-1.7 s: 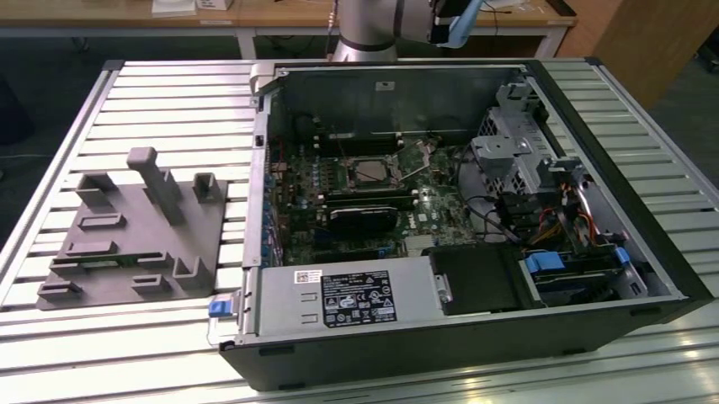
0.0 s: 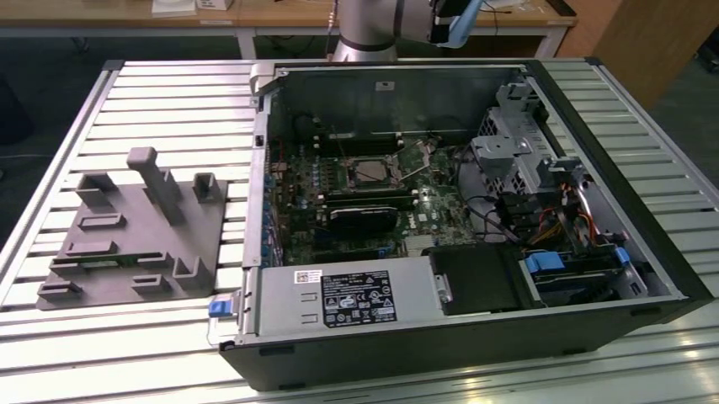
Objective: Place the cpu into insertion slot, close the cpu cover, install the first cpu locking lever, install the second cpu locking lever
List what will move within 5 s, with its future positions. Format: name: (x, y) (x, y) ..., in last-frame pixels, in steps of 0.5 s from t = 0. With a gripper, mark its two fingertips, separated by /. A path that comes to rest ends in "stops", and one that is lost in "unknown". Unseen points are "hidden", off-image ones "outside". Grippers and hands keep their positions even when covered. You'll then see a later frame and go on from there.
gripper: (437, 53)/(437, 53) (436, 57)/(436, 57) (435, 61)/(435, 61) (434, 65)/(434, 65) (433, 68)/(433, 68) (433, 71)/(433, 71) (432, 74)/(432, 74) (431, 78)/(431, 78) (430, 83)/(430, 83) (429, 88)/(429, 88) (428, 92)/(428, 92)

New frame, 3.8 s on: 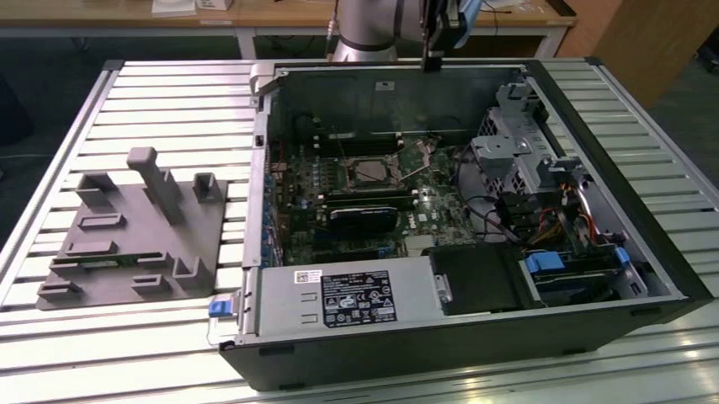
gripper: (430, 81)/(430, 81) (429, 86)/(429, 86) (428, 90)/(428, 90) (427, 95)/(427, 95) (426, 100)/(426, 100) (425, 105)/(425, 105) (424, 110)/(424, 109) (424, 113)/(423, 113) (423, 117)/(423, 116) (422, 120)/(422, 120) (421, 123)/(421, 123)

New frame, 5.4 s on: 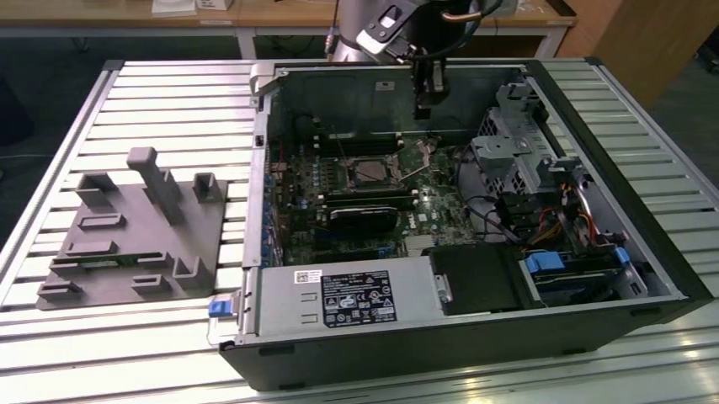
gripper: (421, 125)/(421, 125) (420, 129)/(420, 128) (419, 131)/(419, 131) (419, 134)/(419, 133) (418, 136)/(418, 136) (418, 137)/(418, 137) (418, 138)/(418, 138) stops

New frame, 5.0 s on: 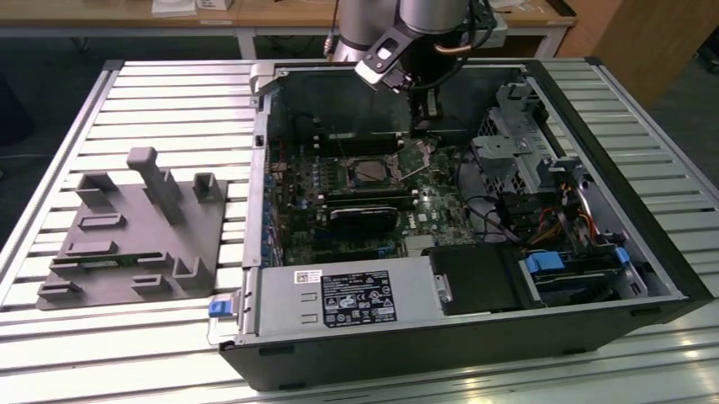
gripper: (417, 143)/(417, 143) (416, 145)/(416, 145) (416, 147)/(416, 147) (415, 149)/(415, 149) (415, 150)/(415, 150) (417, 150)/(417, 150) (422, 150)/(422, 149) (425, 149)/(425, 149) (429, 149)/(429, 149) stops

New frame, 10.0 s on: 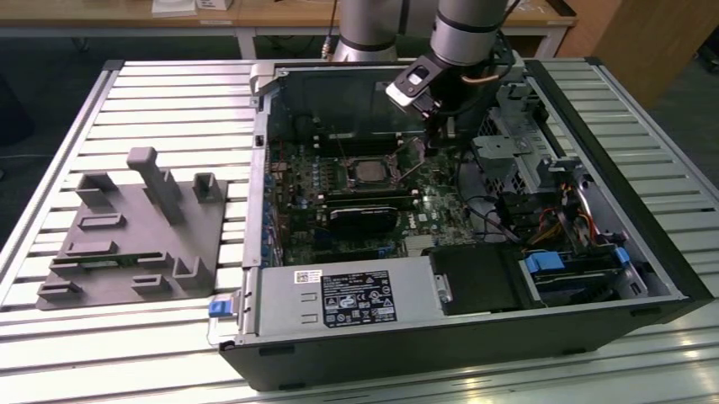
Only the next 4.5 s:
metal cpu cover: (410, 157) (409, 156) (409, 156) (408, 156) (406, 156) (404, 155) (401, 155) (398, 154) (394, 154) (377, 166)
gripper: (428, 160)/(428, 159) (425, 160)/(425, 160) (424, 160)/(424, 160) (423, 160)/(423, 160) (420, 160)/(420, 160) (416, 160)/(415, 160) (411, 161)/(411, 160) (406, 161)/(406, 161) (402, 161)/(402, 161) (398, 161)/(398, 161)

